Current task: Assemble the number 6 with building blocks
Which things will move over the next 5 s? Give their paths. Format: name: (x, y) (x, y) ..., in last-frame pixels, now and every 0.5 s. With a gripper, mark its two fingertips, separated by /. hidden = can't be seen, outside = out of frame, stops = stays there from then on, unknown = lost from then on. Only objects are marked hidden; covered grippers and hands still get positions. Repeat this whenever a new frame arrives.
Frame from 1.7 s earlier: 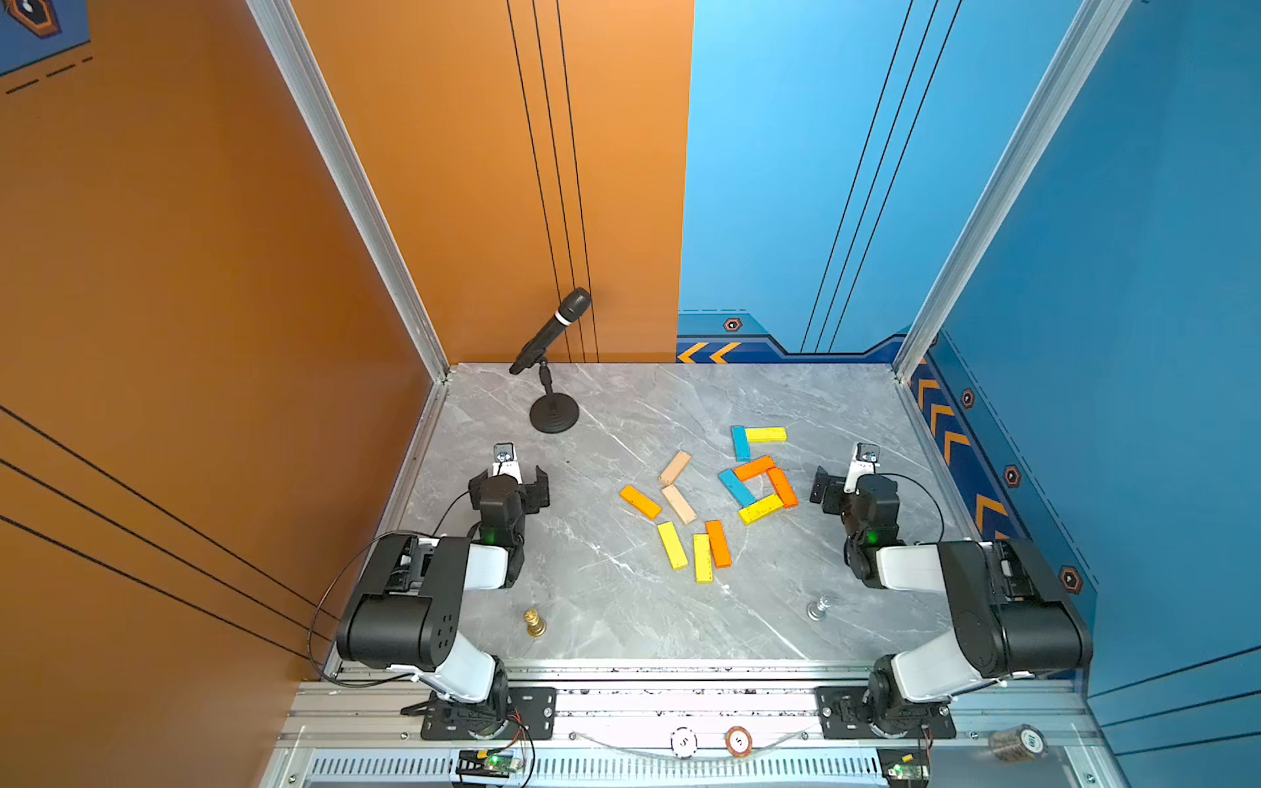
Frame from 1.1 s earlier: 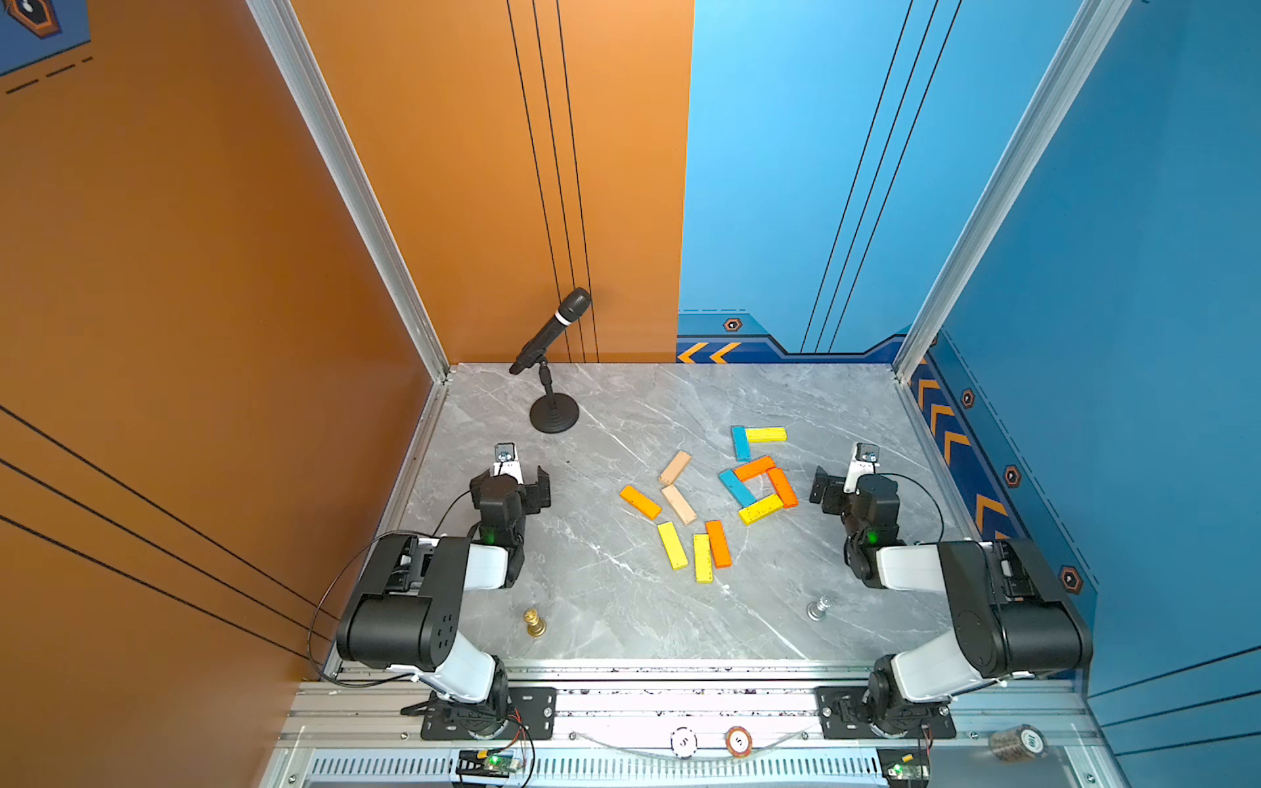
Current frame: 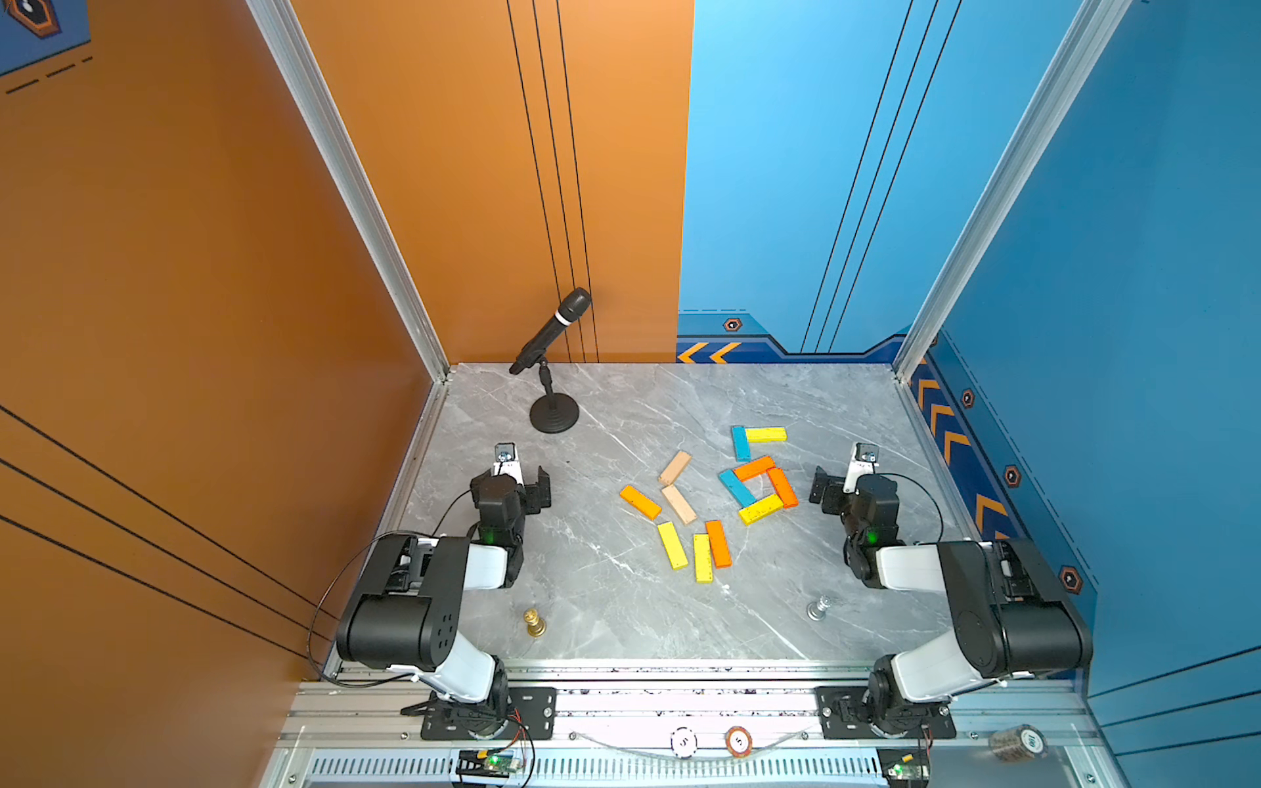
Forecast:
orange block: (782, 487) (782, 487) (782, 487) (782, 487) (782, 487) (782, 487) (782, 487) (779, 487) (771, 488) (741, 485) (729, 483)
robot's left gripper: (493, 473)/(540, 470) (496, 456)/(546, 454) (530, 439)/(580, 441) (557, 449)/(605, 452) (563, 456)/(610, 459) stops
robot's right gripper: (819, 470)/(867, 476) (830, 462)/(881, 471) (806, 426)/(856, 439) (737, 452)/(771, 453) (731, 452)/(756, 452) (738, 450)/(755, 452) (755, 446)/(775, 448) (762, 431)/(790, 435) (765, 474)/(796, 482) (704, 465)/(730, 470) (730, 438)/(759, 445)

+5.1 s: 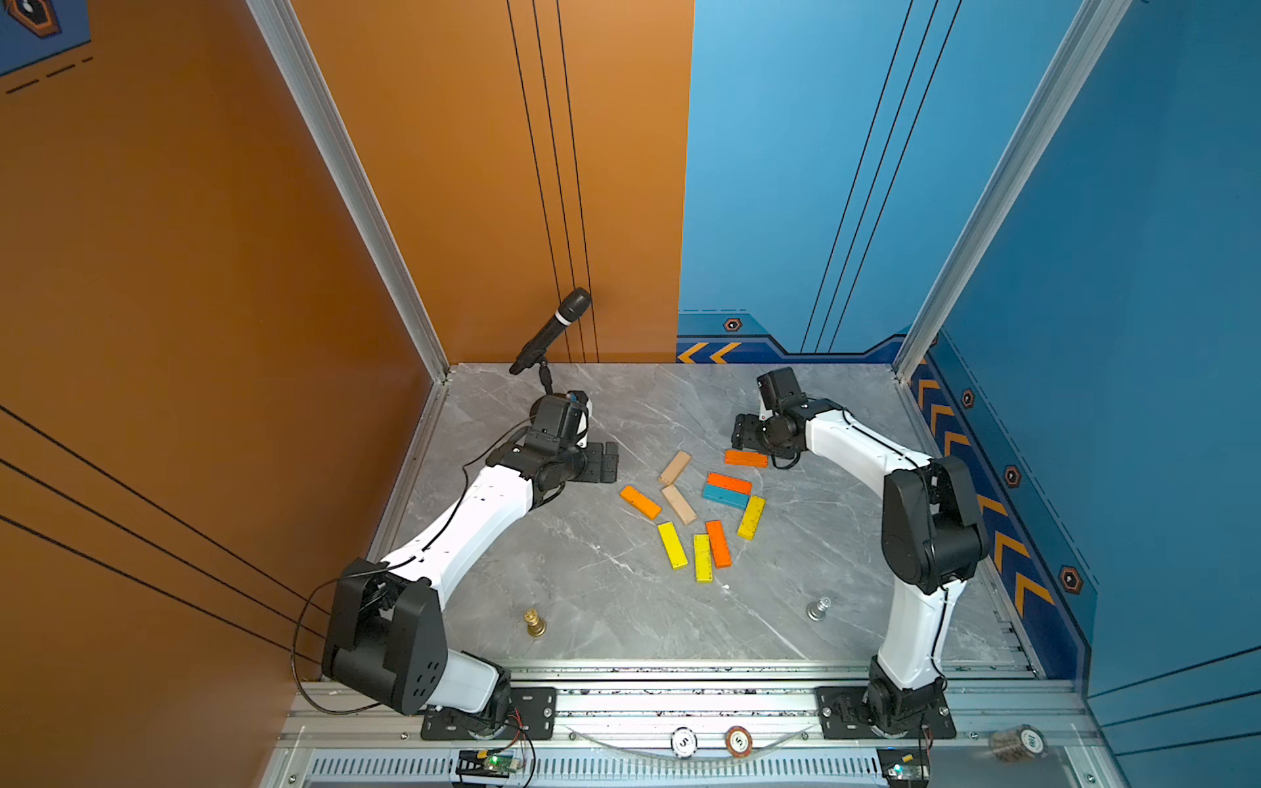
orange block: (747, 459) hidden hidden hidden hidden (770, 485) (770, 485) (770, 485) (770, 485) (764, 487) (741, 490)
orange block: (729, 483) (729, 483) (729, 483) (729, 483) (729, 483) (729, 483) (729, 483) (729, 483) (729, 483) (724, 482) (703, 481)
robot's right gripper: (733, 439)/(766, 446) (723, 455)/(767, 457) (727, 459)/(769, 462) (732, 465)/(771, 469) (760, 478)/(799, 493) (749, 463)/(795, 473) (756, 471)/(784, 459) (757, 488)/(775, 474) (760, 486)/(772, 477) (762, 485)/(773, 482) (737, 477)/(748, 477)

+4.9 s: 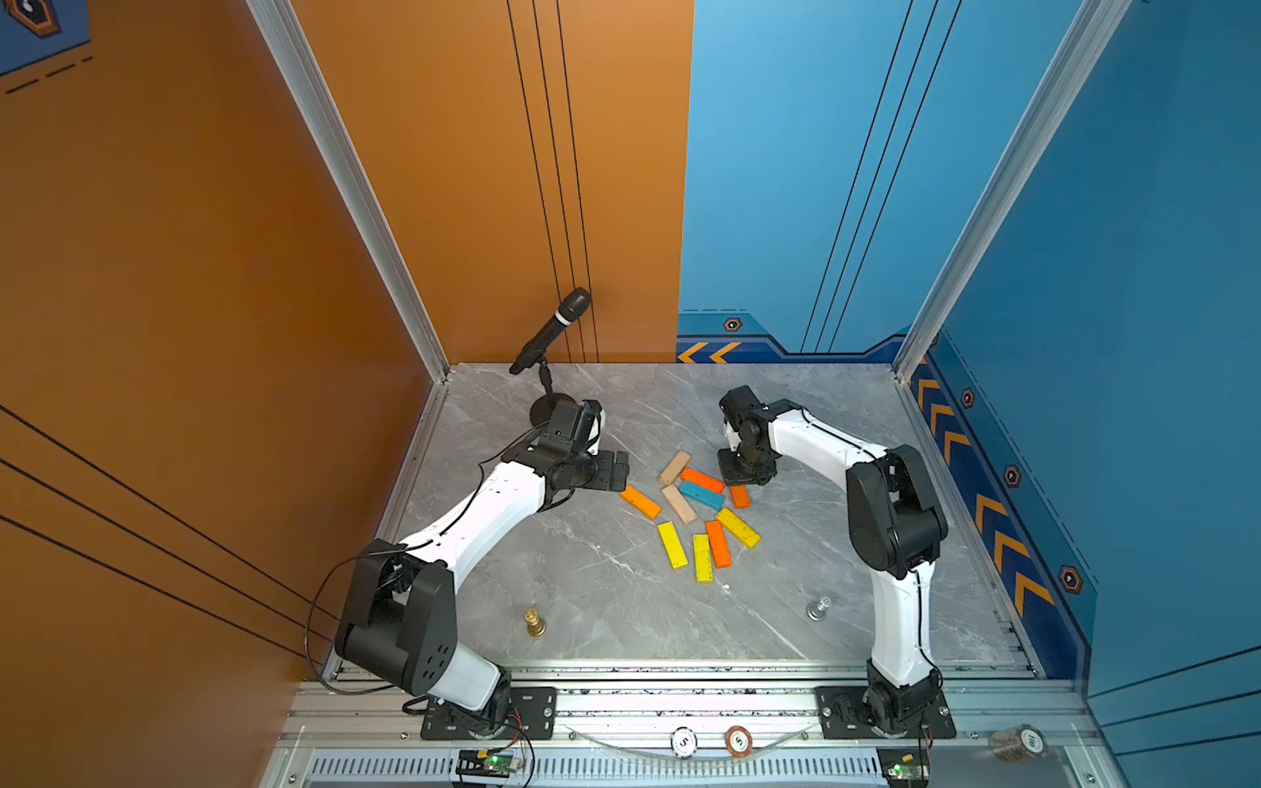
orange block: (737, 491) (755, 489) (768, 486) (770, 479) stops
robot's right gripper: (730, 483)/(742, 482) (761, 475)/(773, 476) (761, 477)/(774, 478) (762, 471)/(775, 471) (762, 469)/(776, 469) (761, 467)/(775, 467) (750, 453)/(780, 453) (798, 413)/(829, 419) (783, 447)/(809, 450) stops

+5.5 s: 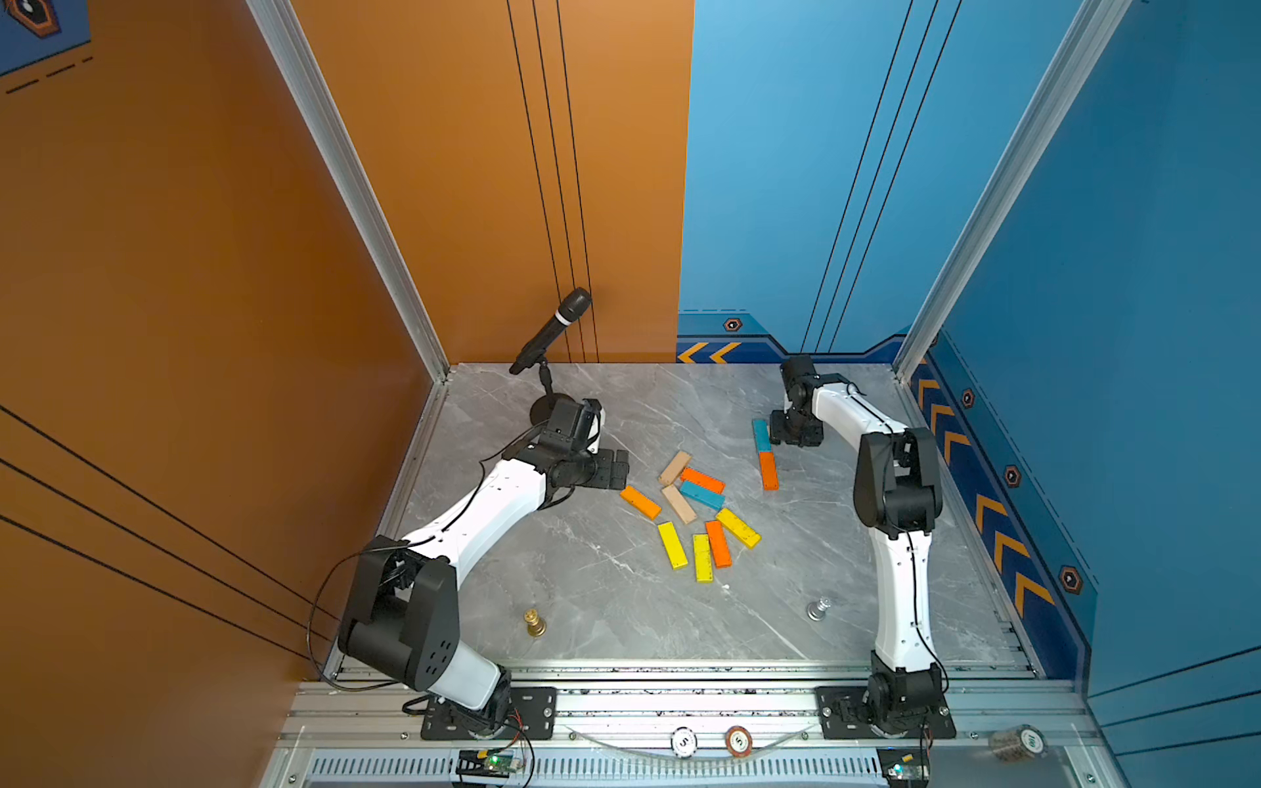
robot's right gripper: (776, 441)/(800, 443) (774, 439)/(798, 440) (774, 439)/(799, 440) (791, 431)/(818, 434) (810, 451)/(834, 456) (805, 445)/(828, 451) (804, 437)/(826, 442) (800, 438)/(822, 443) (781, 441)/(803, 445) stops

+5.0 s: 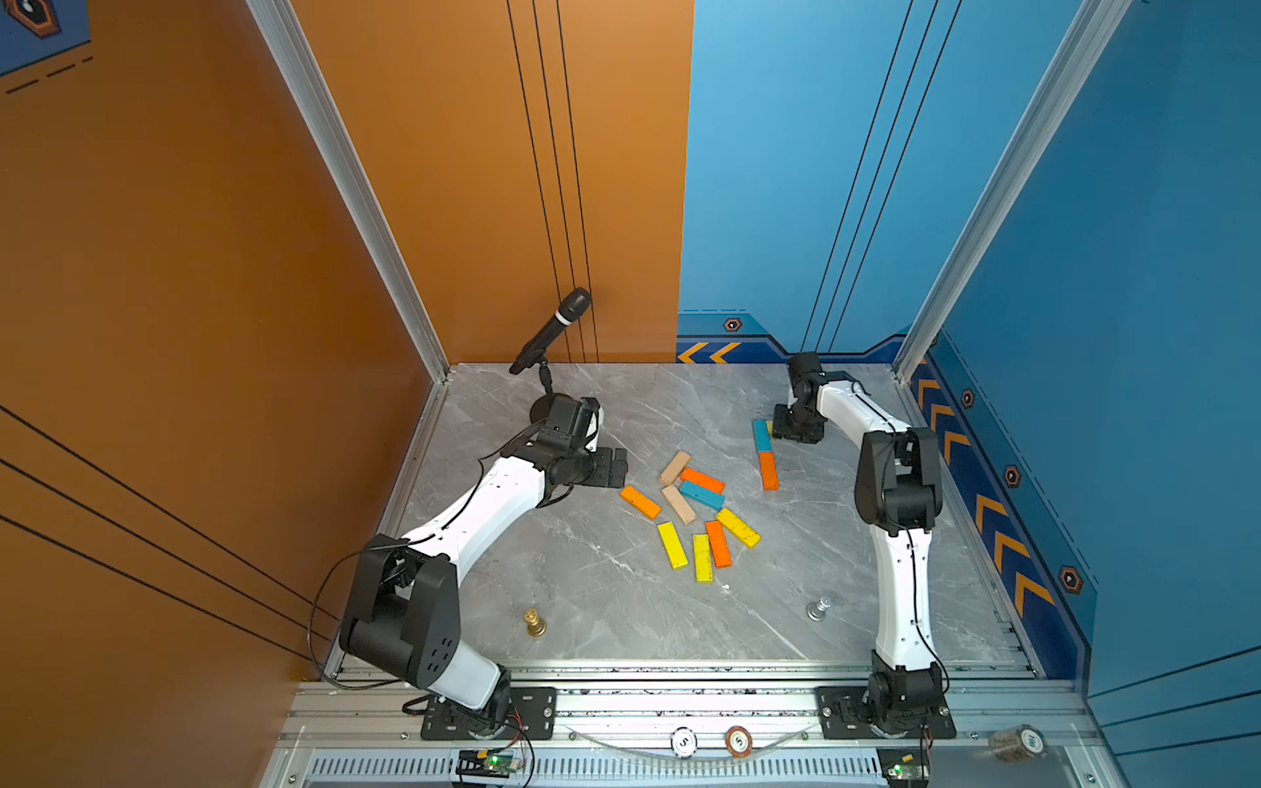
yellow block: (739, 528) (739, 528) (739, 528) (739, 528) (739, 528) (739, 528) (739, 528) (739, 528) (739, 528) (743, 518) (770, 494)
robot's right gripper: (775, 436)/(796, 440) (780, 435)/(803, 439) (764, 463)/(790, 466) (753, 469)/(777, 471) (755, 469)/(776, 470) (754, 469)/(773, 469) (750, 451)/(776, 452) (747, 489)/(776, 485) (729, 529)/(753, 518) (733, 535)/(743, 529) (760, 484)/(773, 482)

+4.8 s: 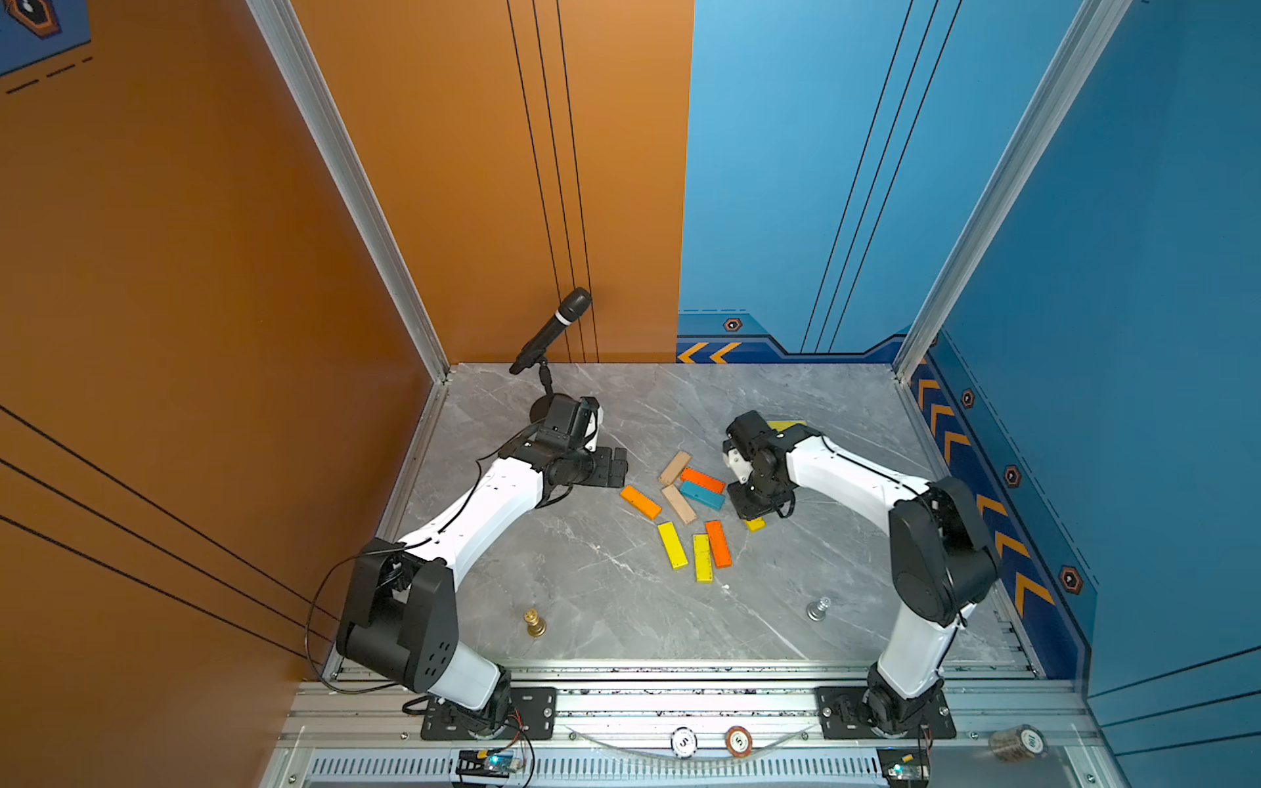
yellow block: (747, 510) (804, 469) (810, 465) (807, 469) (804, 467) stops
robot's left gripper: (581, 465)/(626, 468) (596, 464)/(639, 467) (639, 487)/(673, 494) (650, 495)/(680, 502) (643, 492)/(675, 498) (636, 490)/(668, 495) (627, 486)/(662, 490) (603, 477)/(643, 483) stops
robot's right gripper: (742, 515)/(754, 510) (796, 466)/(809, 471) (804, 458)/(814, 467) (799, 464)/(807, 475) (799, 462)/(805, 473) (795, 459)/(800, 471) (792, 452)/(799, 473) (790, 445)/(801, 473) (785, 437)/(806, 461) (793, 464)/(824, 471) (787, 468)/(816, 466)

